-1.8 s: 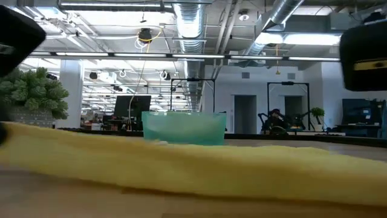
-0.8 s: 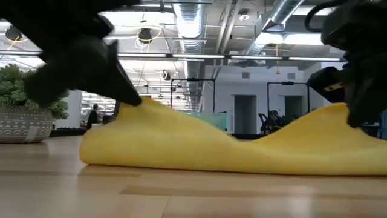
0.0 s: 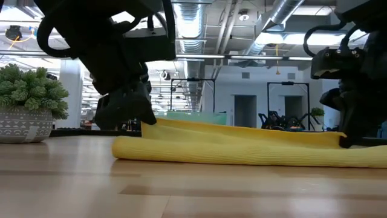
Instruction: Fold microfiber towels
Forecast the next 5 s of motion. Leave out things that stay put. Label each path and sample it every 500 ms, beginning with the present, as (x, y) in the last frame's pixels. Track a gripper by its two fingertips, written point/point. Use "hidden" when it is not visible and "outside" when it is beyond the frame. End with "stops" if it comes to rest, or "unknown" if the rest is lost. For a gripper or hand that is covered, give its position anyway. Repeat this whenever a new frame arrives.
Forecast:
yellow microfiber towel: (251, 148) (251, 148) (252, 150) (254, 152) (254, 153) (246, 153) (231, 149) (217, 145) (203, 140) (177, 145) (174, 145)
robot's left gripper: (152, 121)/(152, 121) (155, 123)/(155, 123) (155, 124)/(155, 124) (139, 121)/(141, 129) (151, 127)/(155, 134) (136, 147)/(138, 150) (137, 109)/(137, 110) (121, 126)/(121, 127) (117, 100)/(118, 101) (102, 104)/(108, 115) (100, 96)/(109, 111)
robot's right gripper: (346, 146)/(345, 146) (335, 134)/(335, 134) (328, 142)/(322, 140) (316, 126)/(312, 124) (313, 128)/(312, 126) (308, 144)/(306, 142) (300, 117)/(298, 116) (281, 148)/(279, 146) (284, 152)/(282, 150) (266, 124)/(266, 124) (253, 139)/(252, 138)

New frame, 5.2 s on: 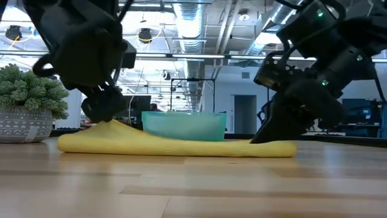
yellow microfiber towel: (173, 146) (195, 136) (192, 145) (191, 148) (229, 151) (260, 154) (268, 159) (271, 164) (274, 169) (275, 171) (277, 175)
robot's left gripper: (95, 97)/(106, 117) (92, 80)/(107, 99) (111, 113)/(126, 129) (121, 128)/(130, 142) (106, 137)/(110, 153) (134, 112)/(146, 123) (160, 138)/(172, 152) (182, 116)/(193, 126) (190, 119)/(199, 130) (243, 92)/(253, 80) (278, 188)/(293, 187)
robot's right gripper: (253, 151)/(252, 151) (274, 151)/(272, 151) (272, 149)/(270, 149) (262, 139)/(261, 139) (285, 159)/(283, 158) (302, 117)/(298, 118) outside/(378, 170) outside/(384, 116) outside outside/(356, 114) (339, 156)/(319, 154)

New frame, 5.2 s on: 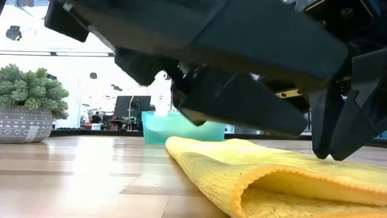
yellow microfiber towel: (278, 177) (278, 177) (278, 179) (278, 180) (278, 179) (278, 178) (278, 179) (279, 169) (280, 137) (285, 124) (246, 134)
robot's left gripper: (304, 137)/(331, 98) (271, 172)/(272, 169) (246, 196)/(245, 196) (276, 136)/(276, 136) (252, 184)/(252, 184) (296, 138)/(296, 138) (224, 163)/(224, 163) (251, 146)/(251, 146) (224, 171)/(224, 171) (219, 106)/(219, 106) (119, 129)/(119, 129)
robot's right gripper: (338, 157)/(318, 155) (327, 160)/(310, 158) (329, 166)/(312, 164) (318, 120)/(310, 120) outside/(343, 155) outside/(304, 205) outside outside outside (305, 28)/(303, 28) (213, 67)/(212, 67)

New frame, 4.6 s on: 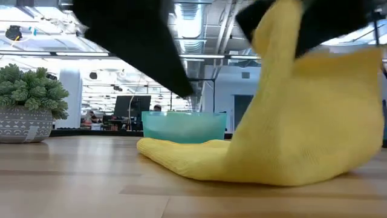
yellow microfiber towel: (287, 127) (236, 136) (215, 150) (215, 148) (214, 146) (213, 148) (213, 148) (211, 149) (212, 150) (222, 153) (231, 156)
robot's left gripper: (195, 99)/(195, 99) (110, 141)/(110, 141) (126, 162)/(126, 162) (132, 161)/(132, 161) (135, 158)/(135, 158) (139, 78)/(139, 78) (171, 90)/(171, 90) (150, 146)/(150, 146) (166, 132)/(166, 132) (156, 135)/(156, 135) (173, 135)/(173, 135)
robot's right gripper: (279, 52)/(278, 53) (203, 81)/(203, 81) (178, 135)/(178, 135) (180, 115)/(180, 115) (187, 136)/(187, 136) (182, 123)/(180, 122) (217, 100)/(211, 103) (220, 142)/(220, 142) (220, 113)/(219, 114) (251, 150)/(248, 150) (237, 132)/(235, 133)

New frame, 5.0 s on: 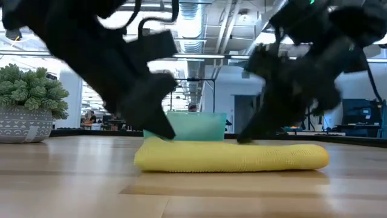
yellow microfiber towel: (231, 156) (241, 155) (251, 153) (260, 149) (266, 139) (302, 124) (309, 133) (293, 130) (282, 126) (292, 125) (285, 130)
robot's left gripper: (173, 135)/(173, 135) (176, 114)/(176, 114) (193, 159)/(193, 159) (204, 142)/(204, 142) (189, 149)/(189, 149) (218, 138)/(218, 138) (212, 140)/(212, 140) (220, 140)/(220, 140) (218, 129)/(218, 129) (206, 164)/(206, 164) (221, 168)/(221, 168)
robot's right gripper: (237, 132)/(235, 133) (243, 115)/(241, 116) (269, 128)/(245, 123) (242, 175)/(224, 159) (256, 134)/(253, 133) (288, 77)/(285, 78) (359, 82)/(351, 84) (290, 78)/(286, 80) (253, 97)/(251, 98) (323, 81)/(318, 82) (244, 86)/(242, 87)

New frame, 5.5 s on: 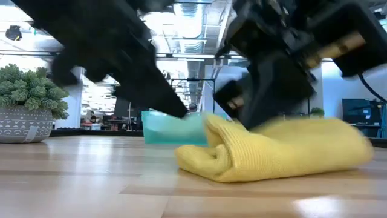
yellow microfiber towel: (275, 150) (279, 147) (283, 145) (287, 142) (273, 144) (259, 145) (255, 146) (251, 147) (253, 148) (240, 146) (233, 147)
robot's left gripper: (190, 120)/(190, 120) (170, 183)/(170, 183) (208, 159)/(208, 159) (205, 160)/(205, 160) (194, 153)/(194, 153) (210, 114)/(210, 114) (207, 82)/(207, 82) (194, 143)/(194, 143) (206, 107)/(206, 107) (173, 146)/(173, 146) (157, 115)/(157, 115)
robot's right gripper: (239, 117)/(237, 118) (247, 109)/(244, 110) (249, 94)/(246, 95) (239, 118)/(237, 119) (237, 133)/(235, 134) (210, 118)/(201, 122) (260, 89)/(247, 94) (274, 148)/(267, 150) (271, 95)/(264, 99) (239, 147)/(225, 151) (237, 171)/(234, 171)

